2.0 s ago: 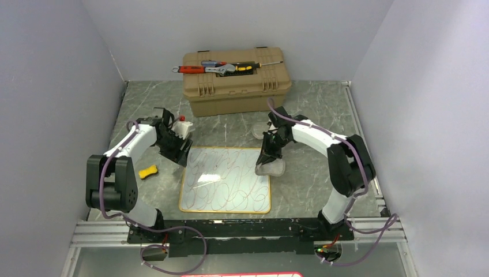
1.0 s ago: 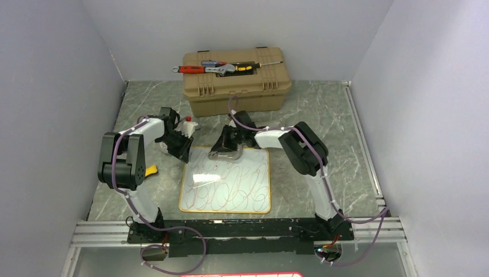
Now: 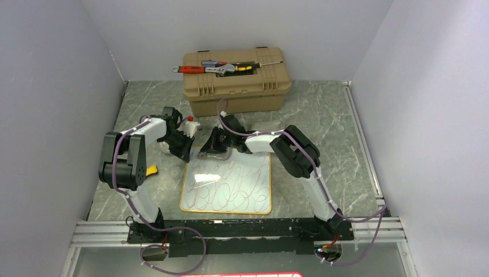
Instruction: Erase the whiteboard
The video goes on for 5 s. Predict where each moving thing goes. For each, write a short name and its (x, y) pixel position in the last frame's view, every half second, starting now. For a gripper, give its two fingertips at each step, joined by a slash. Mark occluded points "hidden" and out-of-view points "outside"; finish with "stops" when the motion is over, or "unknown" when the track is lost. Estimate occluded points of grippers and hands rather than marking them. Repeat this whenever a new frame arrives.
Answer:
grey wiping sponge: (215, 154) (212, 153) (219, 153) (218, 152) (229, 153) (251, 156) (248, 158) (245, 160) (244, 170) (254, 176) (225, 176)
robot's right gripper: (203, 151)/(204, 151) (236, 151)/(236, 151) (205, 151)/(205, 151) (203, 148)/(203, 148) (231, 152)/(231, 152) (220, 148)/(220, 148) (258, 156)/(258, 156) (225, 155)/(225, 155) (252, 169)/(252, 169) (218, 171)/(218, 171) (219, 171)/(219, 171)

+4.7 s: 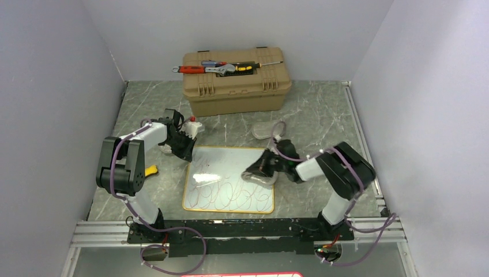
grey wiping sponge: (259, 178) (224, 179) (249, 189) (215, 174) (218, 163) (251, 161) (258, 160) (238, 155) (232, 162) (227, 178) (227, 198)
robot's right gripper: (248, 174)/(248, 175) (203, 178)/(203, 178) (237, 186)/(237, 186) (215, 167)/(216, 167) (204, 161)/(204, 161) (237, 156)/(237, 156) (254, 154)/(254, 154) (231, 150)/(231, 151) (259, 158)/(259, 158) (230, 182)/(230, 182) (208, 194)/(208, 194)

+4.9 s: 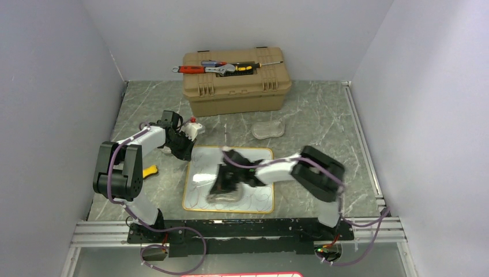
grey wiping sponge: (224, 195) (240, 210) (217, 205) (223, 205) (232, 213) (228, 210) (232, 208) (232, 203) (217, 192) (213, 182) (224, 183)
robot's right gripper: (212, 194)/(212, 194) (234, 212)/(235, 212) (201, 205)/(201, 205) (218, 206)/(218, 206) (217, 211)/(217, 211) (197, 210)/(197, 210) (241, 211)/(241, 211) (202, 200)/(202, 200) (230, 183)/(230, 183) (230, 174)/(230, 174) (202, 181)/(202, 181)

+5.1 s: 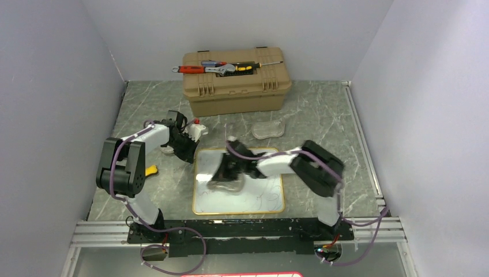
yellow-framed whiteboard: (238, 181) (254, 183) (254, 183) (245, 174) stops
grey wiping sponge: (225, 184) (267, 189) (228, 163) (232, 153) (270, 171) (289, 205) (262, 200) (253, 194) (246, 189) (239, 183) (241, 181)
robot's left gripper: (193, 162)/(193, 162) (193, 162)/(193, 162) (187, 158)/(195, 164) (183, 158)/(192, 165) (195, 161)/(203, 167) (205, 161)/(206, 162) stops
robot's right gripper: (215, 181)/(216, 181) (258, 182)/(258, 182) (216, 157)/(217, 157) (215, 141)/(215, 141) (266, 170)/(266, 170) (277, 202)/(277, 202) (246, 196)/(247, 196) (261, 195)/(261, 196) (257, 189)/(258, 190) (222, 178)/(222, 178) (260, 181)/(260, 181)

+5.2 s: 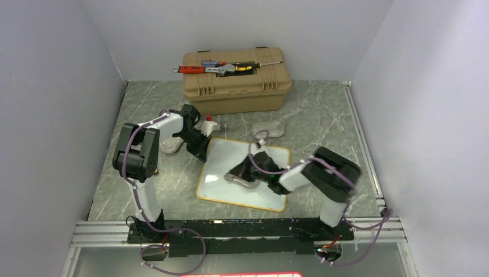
yellow-framed whiteboard: (245, 174) (245, 174) (245, 174) (245, 174) (244, 177) (243, 186) (242, 189) (242, 189) (244, 187) (241, 183) (235, 184)
grey wiping sponge: (242, 180) (267, 169) (293, 158) (302, 151) (303, 148) (299, 160) (299, 163) (299, 163) (298, 162) (291, 176) (281, 193)
robot's left gripper: (205, 162)/(205, 162) (205, 162)/(205, 162) (194, 164)/(200, 169) (192, 187)/(195, 197) (191, 185)/(195, 195) (190, 171)/(195, 180) (190, 167)/(194, 178) (190, 190)/(190, 203) (189, 184)/(191, 198) (196, 146)/(201, 157) (209, 136)/(214, 145)
robot's right gripper: (233, 175)/(234, 175) (251, 179)/(251, 179) (282, 149)/(283, 149) (291, 146)/(291, 146) (289, 142)/(289, 142) (286, 163)/(286, 163) (287, 161)/(287, 162) (286, 161)/(286, 161) (285, 162)/(286, 162) (279, 171)/(279, 171) (269, 199)/(269, 199)

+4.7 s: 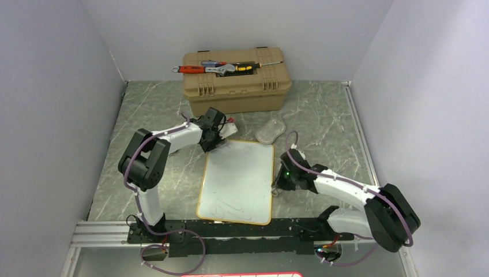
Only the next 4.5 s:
grey wiping sponge: (286, 186) (277, 197) (280, 170) (278, 166) (274, 163) (272, 161) (253, 158) (243, 159) (242, 155) (232, 146)
robot's left gripper: (202, 137)/(207, 148) (202, 138)/(209, 148) (185, 116)/(197, 132) (204, 157)/(209, 162) (209, 159)/(210, 159) stops
robot's right gripper: (274, 185)/(274, 185) (263, 195)/(263, 196) (270, 168)/(270, 168) (266, 159)/(266, 160) (255, 157)/(256, 157) (255, 153)/(255, 153) (222, 146)/(223, 146) (239, 158)/(239, 158) (230, 147)/(230, 147) (220, 140)/(220, 140)

